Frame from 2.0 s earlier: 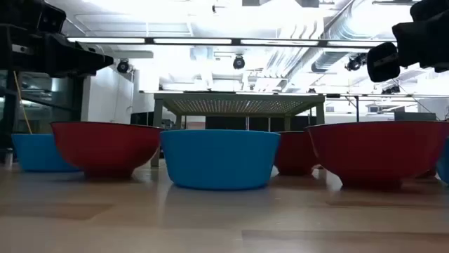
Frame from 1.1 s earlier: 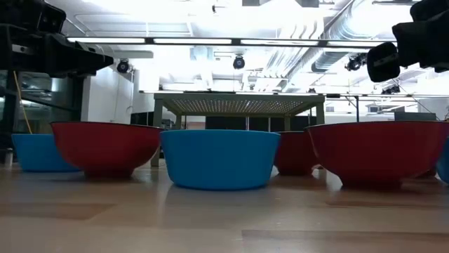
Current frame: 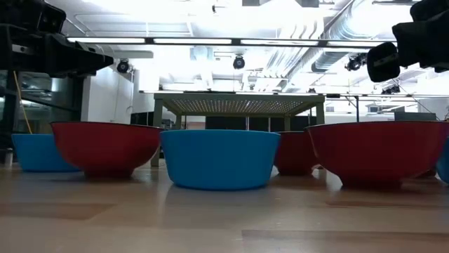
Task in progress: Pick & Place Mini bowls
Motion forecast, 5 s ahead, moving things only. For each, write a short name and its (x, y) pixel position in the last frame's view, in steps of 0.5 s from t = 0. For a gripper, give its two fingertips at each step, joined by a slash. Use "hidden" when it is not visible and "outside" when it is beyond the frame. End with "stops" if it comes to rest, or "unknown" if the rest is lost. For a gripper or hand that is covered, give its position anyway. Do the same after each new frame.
robot's right gripper: (395, 27)/(395, 27) (395, 27)/(395, 27) (395, 27)/(395, 27) (395, 27)/(395, 27) (395, 27)/(395, 27) (389, 25)/(389, 25) outside (334, 41)/(334, 41) (344, 79)/(344, 79) (367, 88)/(367, 88) (385, 99)/(380, 101)

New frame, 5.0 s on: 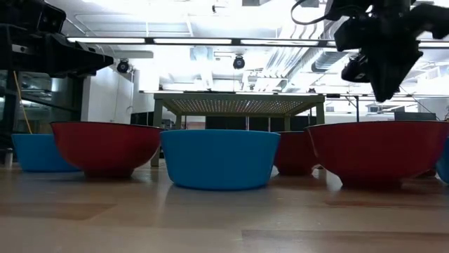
red bowl: (412, 151) (412, 151) (412, 151) (412, 151) (415, 151) (416, 144) (402, 114) (347, 41) (288, 44) (250, 58) (217, 68)
blue bowl: (446, 160) (447, 160) (447, 160) (448, 160) (448, 158) (448, 150) hidden hidden hidden hidden hidden
robot's right gripper: (385, 99)/(380, 101) (382, 119)/(363, 121) (377, 127)/(360, 129) (382, 147)/(364, 147) (377, 147)/(369, 147) (371, 141)/(369, 141) (376, 106)/(376, 106) (336, 44)/(336, 44) (293, 52)/(293, 52) (261, 68)/(261, 69) (228, 70)/(228, 70)

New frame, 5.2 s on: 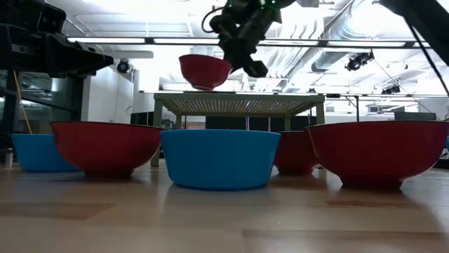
red bowl: (206, 72) (206, 84) stops
robot's right gripper: (221, 75)/(221, 75) (222, 85)/(222, 85) (224, 87)/(224, 87) (223, 86)/(226, 88) (222, 80)/(228, 85) (256, 66)/(262, 70) (306, 50)/(311, 56) (372, 83)/(375, 89) (389, 126)/(391, 128) (394, 142)/(392, 143) (390, 145)/(386, 145)

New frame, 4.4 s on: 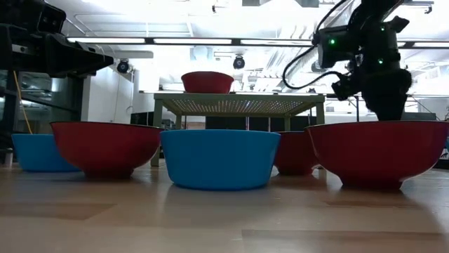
blue bowl: hidden hidden hidden hidden (365, 105) (355, 93) (342, 79) (301, 75) (277, 81) (273, 84) (272, 86)
robot's right gripper: (392, 139)/(391, 139) (390, 145)/(386, 144) (392, 148)/(390, 148) (393, 148)/(393, 148) (377, 102)/(377, 102) (364, 74)/(364, 74) (362, 68)/(362, 68) (324, 68)/(324, 68) (298, 82)/(298, 82) (293, 85)/(293, 85) (293, 85)/(293, 85)

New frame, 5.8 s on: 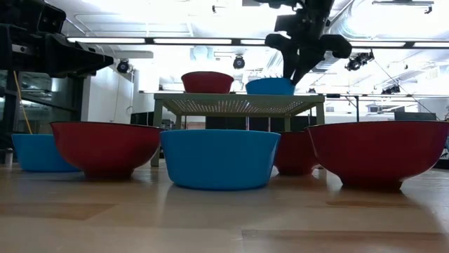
robot's right gripper: (293, 85)/(286, 83) (301, 76)/(296, 76) (330, 58)/(328, 67) (374, 45)/(369, 58) outside outside outside outside outside outside outside

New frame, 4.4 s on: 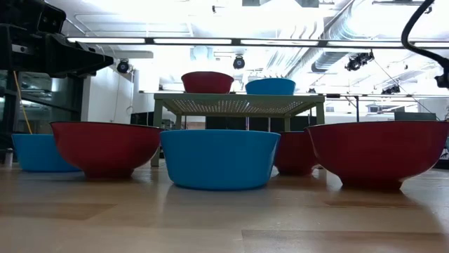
blue bowl: hidden hidden hidden hidden hidden hidden hidden (432, 54) (362, 41) (299, 42) (276, 57)
robot's right gripper: outside outside outside outside outside outside outside outside (383, 42)/(383, 42) (319, 40)/(319, 40) (295, 54)/(295, 54)

